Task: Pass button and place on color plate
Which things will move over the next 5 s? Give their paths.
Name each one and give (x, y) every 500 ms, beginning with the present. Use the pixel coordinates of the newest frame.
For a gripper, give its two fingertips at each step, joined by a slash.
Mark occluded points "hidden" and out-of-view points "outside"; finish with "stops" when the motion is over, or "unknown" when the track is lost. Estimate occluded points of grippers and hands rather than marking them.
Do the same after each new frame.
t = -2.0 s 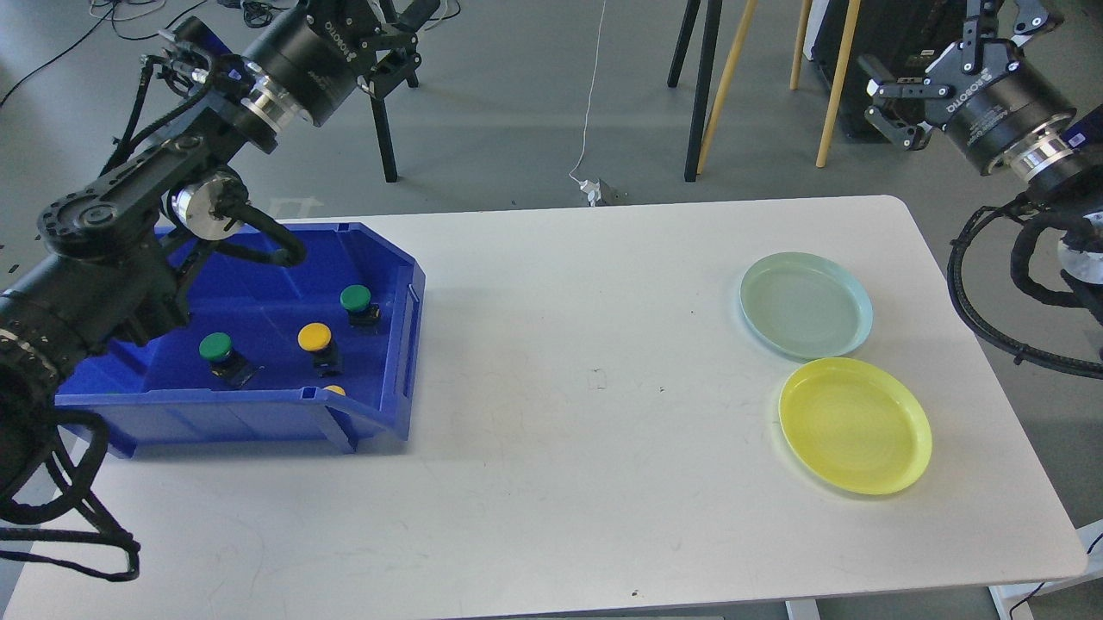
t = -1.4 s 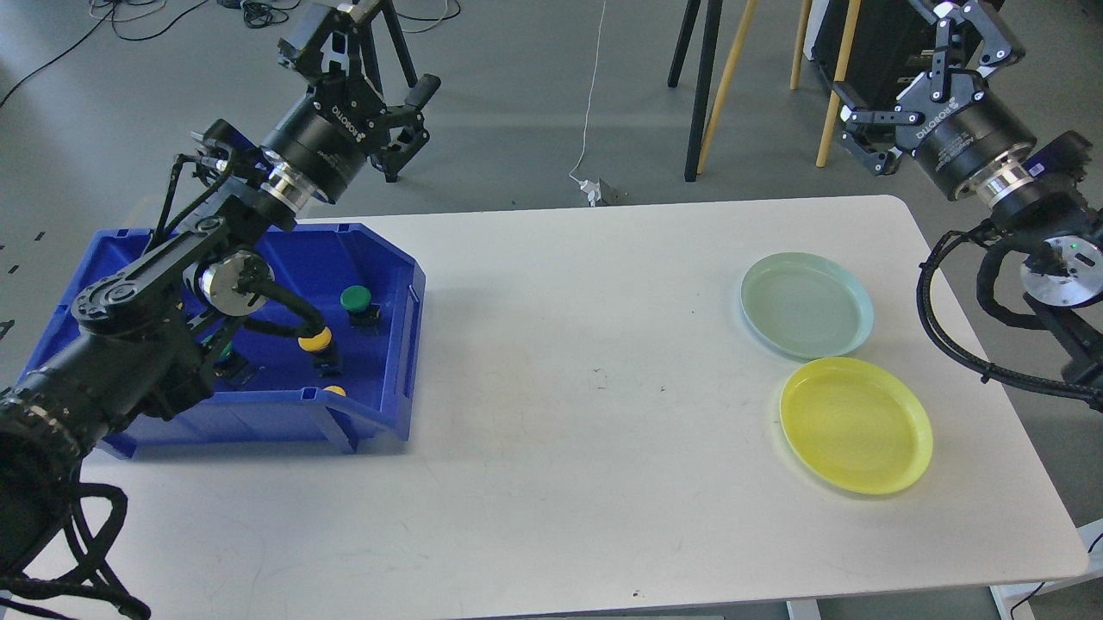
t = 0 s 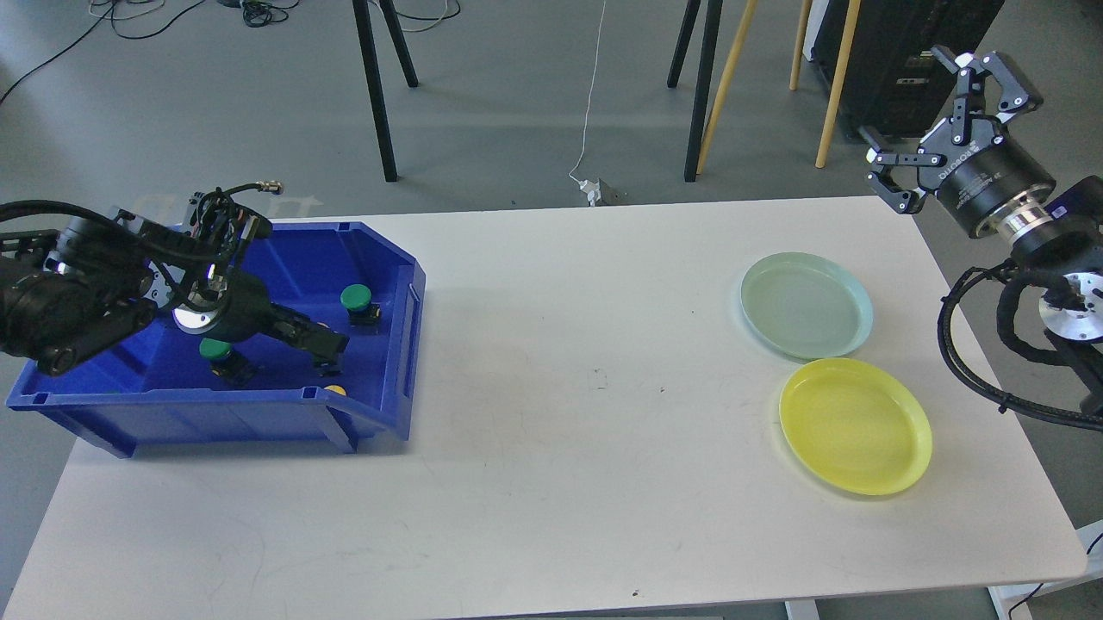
yellow push button: (319, 348) (319, 348) (319, 348) (374, 242) (449, 96) (598, 143) (656, 181) (659, 186) (655, 186) (763, 189) (917, 191)
robot's left gripper: (332, 344)/(280, 320) (332, 353)/(291, 336) (319, 340)/(312, 337) (294, 301)/(294, 301) (376, 83)/(376, 83) (614, 136)/(614, 137) (640, 177)/(640, 178) (641, 178)/(640, 179) (635, 176)/(635, 177) (633, 153)/(615, 201) (567, 74)/(571, 141)
robot's right gripper: (935, 47)/(866, 121) (935, 59)/(867, 132) (934, 76)/(867, 146) (952, 77)/(880, 145) (972, 54)/(894, 127) (834, 164)/(782, 244) (744, 127)/(703, 210) (693, 140)/(660, 215) (667, 167)/(661, 181) (666, 165)/(666, 166) (899, 148)/(899, 149)

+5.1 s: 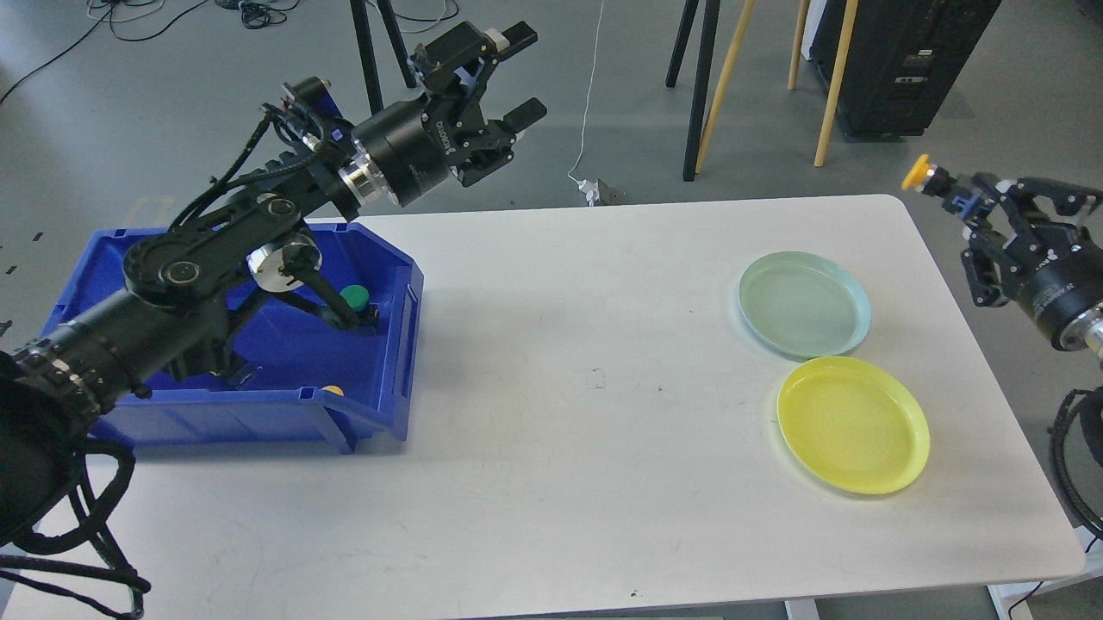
yellow push button: (951, 191) (943, 307) (862, 375) (829, 403) stops
green push button: (227, 360) (227, 360) (227, 360) (227, 360) (227, 360) (227, 360) (229, 353) (279, 231) (538, 109) (596, 97) (601, 106)
robot's left gripper: (530, 48)/(540, 118) (306, 69)/(288, 117) (194, 283)/(127, 267) (213, 335)/(149, 319) (234, 349)/(172, 332) (233, 359)/(181, 346) (204, 354)/(204, 354) (262, 207)/(262, 207) (565, 72)/(565, 72) (579, 116)/(579, 116) (580, 121)/(580, 121)
robot's right gripper: (965, 184)/(965, 184) (1004, 341)/(1004, 342) (876, 354)/(900, 401) (985, 184)/(937, 256) (990, 197)/(942, 267) (989, 205)/(941, 276) (988, 217)/(941, 286) (995, 218)/(948, 288) (952, 88)/(895, 167) (738, 74)/(715, 150) (634, 76)/(624, 150)

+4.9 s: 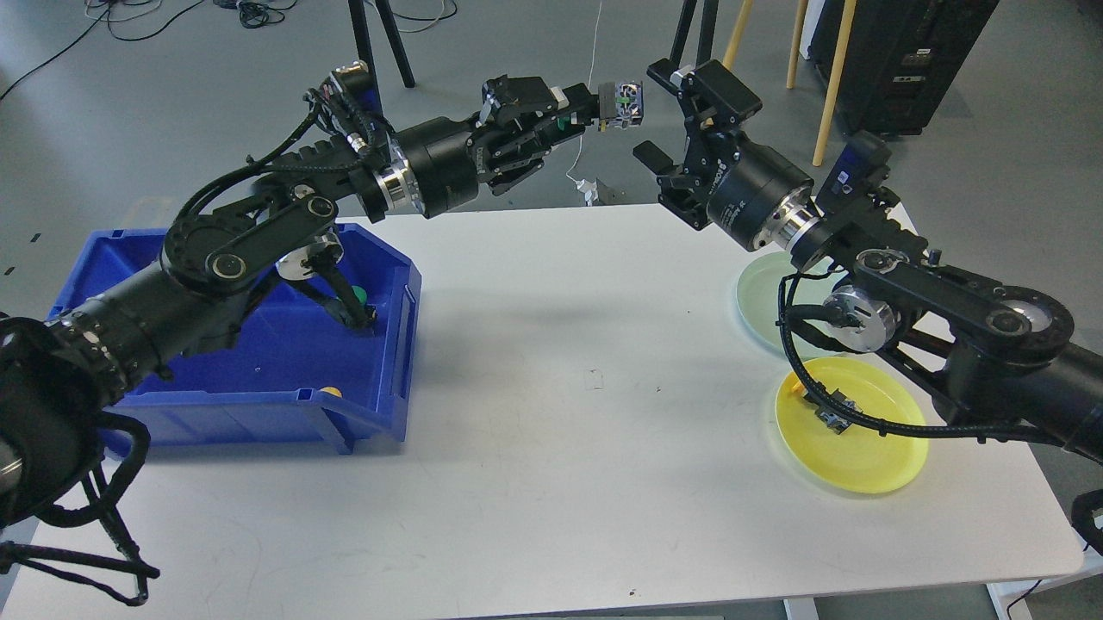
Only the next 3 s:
green push button: (601, 107) (598, 105) (598, 108) (595, 110) (624, 95) (779, 246) (794, 304)
robot's left gripper: (580, 121)/(580, 121) (577, 116)/(577, 116) (578, 121)/(578, 121) (576, 127)/(576, 130) (548, 85)/(542, 150) (523, 62)/(524, 131) (514, 66)/(516, 134)
robot's right gripper: (651, 68)/(638, 143) (612, 72)/(604, 145) (600, 76)/(596, 115) (591, 94)/(591, 95) (619, 94)/(619, 95) (774, 217)/(773, 217) (811, 273)/(779, 329)

